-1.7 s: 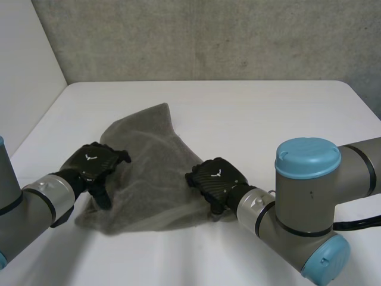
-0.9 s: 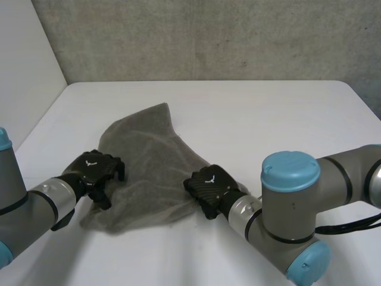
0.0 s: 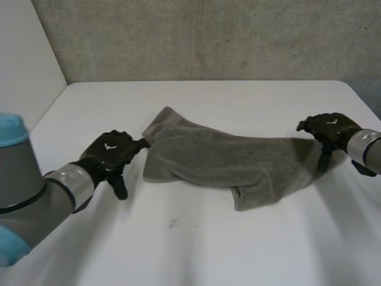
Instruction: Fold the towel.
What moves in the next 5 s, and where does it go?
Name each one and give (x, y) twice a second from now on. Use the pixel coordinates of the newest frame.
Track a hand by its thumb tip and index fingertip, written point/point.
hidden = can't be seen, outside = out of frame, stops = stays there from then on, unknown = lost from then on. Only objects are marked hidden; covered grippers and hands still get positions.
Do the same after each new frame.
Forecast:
grey towel: (237, 160) (232, 157) (228, 155) (223, 152) (218, 164) (202, 76) (201, 105) (205, 170) stops
left hand: (123, 197)/(148, 145) (131, 180)/(150, 141) (139, 163)/(153, 137) (146, 146)/(155, 132) (119, 141)/(132, 128) (106, 61)/(117, 43) (110, 95)/(120, 79) (118, 163)/(128, 151) (119, 166)/(129, 152) (120, 167)/(130, 154) (120, 171)/(131, 157)
right hand: (321, 170)/(298, 129) (300, 168)/(280, 134) (279, 166)/(262, 138) (257, 164)/(244, 143) (289, 151)/(267, 134) (288, 57)/(267, 35) (279, 105)/(254, 71) (271, 194)/(240, 146) (279, 216)/(256, 173) (282, 232)/(268, 197) (281, 212)/(275, 196)

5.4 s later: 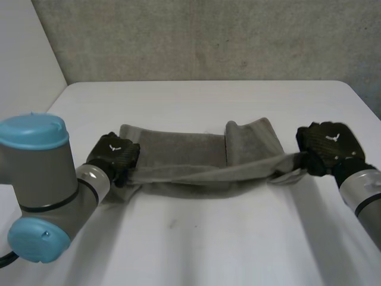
grey towel: (204, 161) (211, 162) (220, 155) (214, 149) (205, 159) (197, 159) (196, 161) (198, 163) (205, 161) (211, 170) (209, 167)
left hand: (121, 184)/(132, 170) (114, 194)/(125, 179) (94, 170)/(104, 155) (72, 131)/(84, 112) (75, 133)/(86, 118) (70, 142)/(79, 128) (69, 149)/(78, 135) (69, 151)/(78, 137) (57, 181)/(69, 164) (75, 176)/(88, 160) (96, 151)/(105, 138)
right hand: (313, 171)/(302, 153) (338, 163)/(327, 145) (354, 151)/(341, 132) (362, 132)/(342, 114) (332, 151)/(309, 136) (299, 176)/(278, 164) (299, 196)/(280, 180) (321, 212)/(304, 196) (360, 184)/(345, 169) (355, 160)/(341, 147) (323, 140)/(311, 129)

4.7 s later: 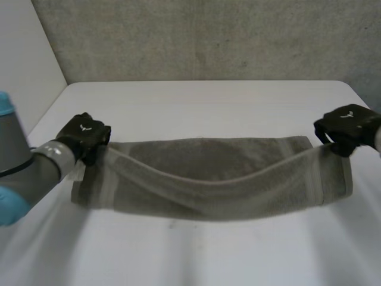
grey towel: (212, 176) (208, 161) (208, 166) (208, 166) (209, 166) (210, 166) (210, 166) (228, 168) (248, 174) (201, 175) (198, 175)
left hand: (91, 163)/(103, 148) (100, 143)/(107, 131) (102, 167)/(120, 125) (102, 173)/(120, 127) (101, 179)/(119, 129) (101, 182)/(118, 129) (107, 180)/(122, 125) (108, 180)/(123, 125) (105, 178)/(121, 123) stops
right hand: (340, 154)/(326, 142) (312, 130)/(302, 120) (315, 142)/(295, 100) (327, 151)/(308, 114) (338, 159)/(321, 129) (336, 182)/(315, 143) (333, 185)/(316, 163) (360, 181)/(345, 165) (366, 145)/(351, 131) (152, 201)/(126, 181) (247, 190)/(214, 155)

